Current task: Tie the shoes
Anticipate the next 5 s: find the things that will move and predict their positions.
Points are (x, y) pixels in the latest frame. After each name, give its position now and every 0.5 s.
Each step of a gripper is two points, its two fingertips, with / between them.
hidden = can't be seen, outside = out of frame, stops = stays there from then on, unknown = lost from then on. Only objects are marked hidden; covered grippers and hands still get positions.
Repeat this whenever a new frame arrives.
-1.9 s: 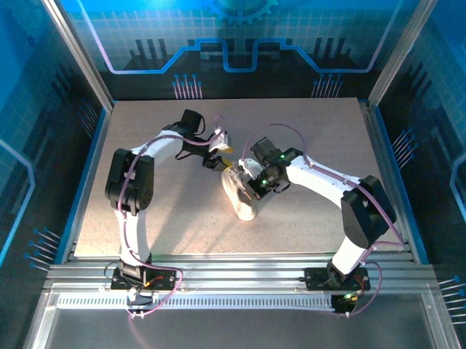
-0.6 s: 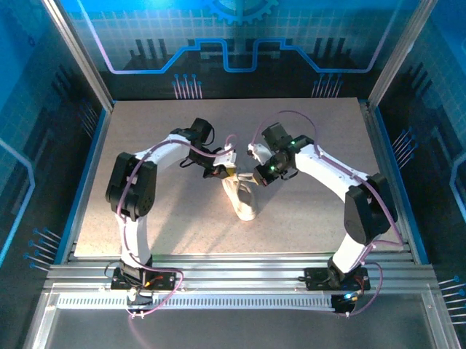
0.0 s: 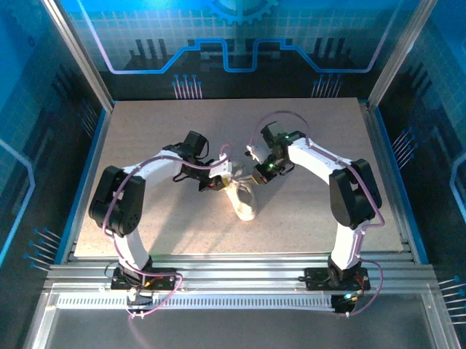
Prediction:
robot's left gripper: (227, 186)/(227, 186) (227, 185)/(227, 185) (228, 185)/(228, 185) (229, 183)/(229, 183) (230, 181)/(230, 181) (230, 179)/(230, 181) (224, 170)/(225, 176) (229, 174)/(229, 180) stops
robot's right gripper: (256, 180)/(256, 180) (257, 181)/(259, 180) (259, 168)/(266, 164) (247, 170)/(255, 166) (241, 174)/(248, 170) (244, 175)/(247, 173) stops

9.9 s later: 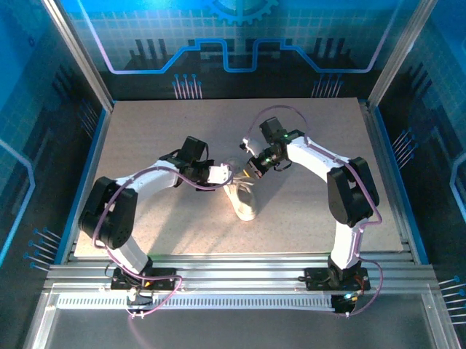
robot's left gripper: (223, 181)/(223, 181) (223, 183)/(223, 183) (230, 188)/(230, 188) (231, 187)/(231, 187) (233, 184)/(233, 184) (233, 186)/(233, 186) (231, 183)/(232, 188) (229, 186)/(229, 187) (226, 186)/(226, 186) stops
robot's right gripper: (246, 173)/(246, 173) (246, 172)/(247, 171) (249, 163)/(255, 159) (244, 180)/(250, 177) (234, 188)/(241, 185) (236, 190)/(242, 187) (242, 191)/(242, 191) (245, 192)/(245, 192) (248, 197)/(248, 197) (250, 198)/(250, 198) (257, 180)/(266, 177)

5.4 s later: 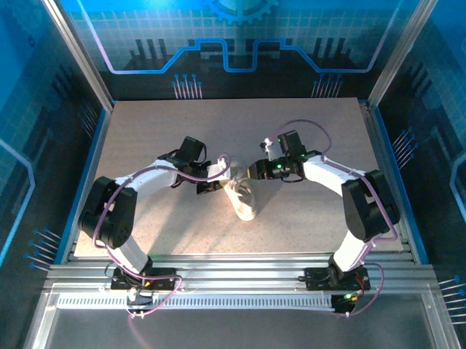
robot's left gripper: (224, 185)/(224, 185) (224, 185)/(224, 185) (223, 184)/(223, 184) (224, 186)/(224, 186) (224, 186)/(224, 186) (225, 187)/(225, 187) (225, 187)/(225, 187) (222, 175)/(224, 185) (240, 169)/(243, 179) (242, 172)/(243, 176) (239, 171)/(241, 176)
robot's right gripper: (249, 174)/(258, 173) (244, 173)/(249, 173) (251, 171)/(251, 171) (260, 179)/(260, 179) (256, 175)/(263, 173) (245, 166)/(254, 165) (240, 168)/(242, 169) (241, 168)/(241, 168) (241, 168)/(241, 168) (245, 167)/(245, 167) (253, 163)/(255, 163)

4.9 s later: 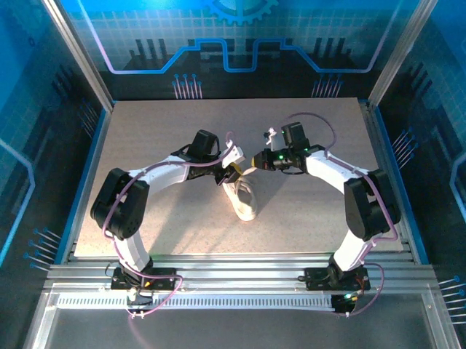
robot's left gripper: (239, 171)/(241, 175) (233, 163)/(238, 174) (231, 179)/(236, 186) (234, 185)/(238, 187) (223, 185)/(226, 186) (214, 171)/(219, 183) (221, 163)/(223, 178) (228, 168)/(228, 182) (229, 178)/(229, 178) (225, 185)/(225, 185) (228, 183)/(228, 183)
robot's right gripper: (253, 163)/(253, 163) (260, 163)/(268, 165) (260, 176)/(267, 180) (251, 180)/(258, 183) (249, 178)/(256, 181) (250, 175)/(251, 176) (251, 175)/(251, 175) (251, 175)/(251, 175) (253, 172)/(253, 172) (255, 175)/(256, 175) (249, 174)/(257, 177)

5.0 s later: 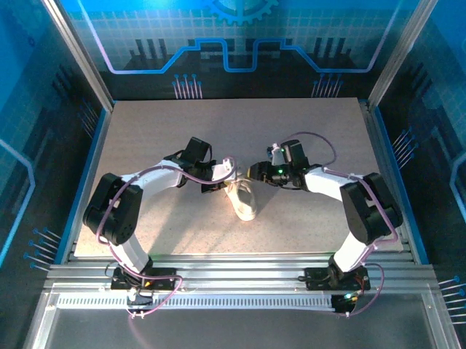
robot's left gripper: (228, 183)/(228, 183) (228, 183)/(228, 183) (227, 180)/(227, 180) (223, 188)/(223, 188) (222, 189)/(222, 189) (222, 188)/(222, 188) (222, 188)/(222, 188) (222, 188)/(222, 188) (215, 184)/(218, 195) (221, 188)/(225, 197) (222, 184)/(225, 192)
robot's right gripper: (249, 174)/(257, 177) (248, 179)/(248, 179) (255, 175)/(255, 175) (258, 183)/(258, 183) (255, 182)/(262, 183) (247, 172)/(256, 172) (240, 178)/(248, 178) (244, 179)/(244, 179) stops

